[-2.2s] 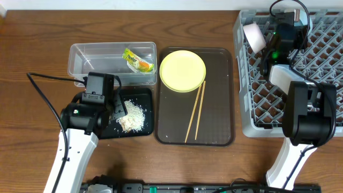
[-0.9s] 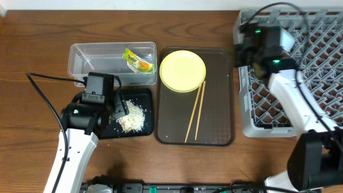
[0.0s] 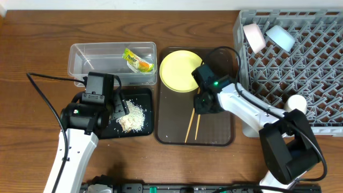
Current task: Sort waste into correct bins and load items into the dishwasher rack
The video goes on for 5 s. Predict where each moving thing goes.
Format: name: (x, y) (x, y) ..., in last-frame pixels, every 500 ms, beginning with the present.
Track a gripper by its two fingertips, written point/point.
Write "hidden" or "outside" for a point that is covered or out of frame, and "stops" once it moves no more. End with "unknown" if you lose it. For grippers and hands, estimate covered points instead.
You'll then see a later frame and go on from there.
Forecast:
wooden chopstick: (200, 110) (202, 111) (212, 108) (240, 94) (254, 88) hidden hidden hidden hidden hidden hidden
wooden chopstick: (193, 114) (193, 114) (193, 114) (193, 114) (193, 114) (193, 114) (193, 114) (194, 114) (217, 103) (253, 79) (255, 75)
right gripper: (196, 105)/(208, 106) (200, 109)/(204, 109) (209, 106)/(214, 107) (238, 93)/(242, 94) (251, 85)/(257, 86) (234, 90)/(241, 91) (207, 100)/(216, 99) (193, 107)/(198, 107) (214, 97)/(219, 97) (251, 78)/(256, 78) (252, 75)/(258, 76)

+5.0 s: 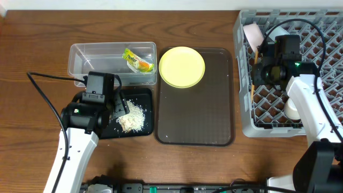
yellow plate: (182, 67) (182, 67) (182, 67) (187, 67) (195, 67) (215, 68) (245, 68) (274, 69) (276, 73) stops
left gripper: (86, 93)/(121, 92) (86, 93)/(121, 92) (86, 93)/(121, 92) (86, 93)/(121, 92) (86, 93)/(121, 92) (86, 93)/(121, 92) (86, 93)/(121, 92) (86, 93)/(121, 92) (86, 93)/(121, 92) (86, 99)/(124, 99) (82, 110)/(123, 110)
right gripper: (252, 75)/(258, 76) (224, 63)/(226, 72) (205, 62)/(206, 72) (206, 64)/(206, 72) (214, 63)/(215, 70) (230, 64)/(232, 69) (252, 65)/(255, 69) (273, 67)/(278, 68) (273, 71)/(281, 73) (260, 68)/(264, 82) (253, 79)/(262, 94)

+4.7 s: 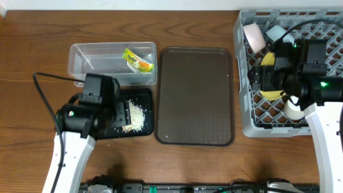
left gripper: (86, 103)/(125, 105) (79, 115)/(122, 114) (73, 127)/(119, 124) (69, 135)/(116, 131) (69, 135)/(116, 131) (69, 135)/(116, 131) (69, 135)/(117, 131) (71, 131)/(114, 126) (79, 119)/(114, 112) (87, 110)/(118, 105) (87, 110)/(118, 106)
right gripper: (252, 69)/(254, 88) (254, 88)/(269, 99) (257, 107)/(284, 109) (257, 119)/(293, 114) (252, 110)/(287, 105) (247, 113)/(281, 108) stops

